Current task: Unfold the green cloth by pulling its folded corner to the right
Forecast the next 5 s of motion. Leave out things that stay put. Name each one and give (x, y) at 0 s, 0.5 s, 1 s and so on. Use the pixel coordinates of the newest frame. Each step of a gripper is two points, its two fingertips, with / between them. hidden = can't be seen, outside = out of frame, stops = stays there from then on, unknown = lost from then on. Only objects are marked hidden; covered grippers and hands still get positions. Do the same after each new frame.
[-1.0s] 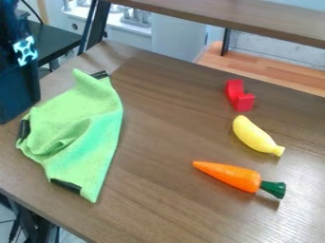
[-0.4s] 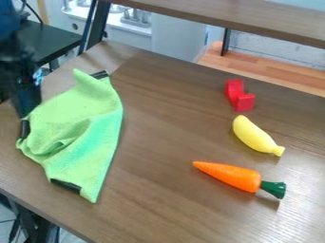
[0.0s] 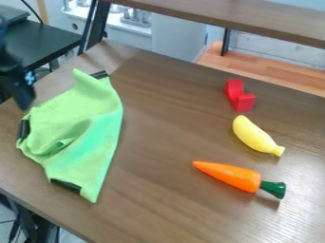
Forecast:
black robot gripper: (0, 118)/(24, 109) (0, 113)/(24, 110) (4, 124)/(42, 123) (10, 129)/(48, 129) (15, 133)/(44, 132) (25, 136)/(38, 133) (26, 136)/(34, 134) (19, 136)/(41, 135) (16, 139)/(42, 140) (21, 137)/(34, 139) (14, 137)/(35, 137)

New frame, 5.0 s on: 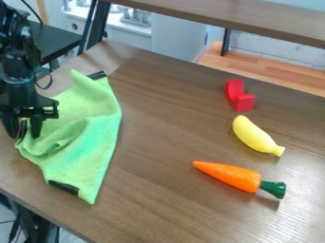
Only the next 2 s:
black robot gripper: (14, 137)/(35, 137) (15, 138)/(31, 137) (18, 138)/(27, 137) (45, 123)/(54, 122) (88, 103)/(96, 103)

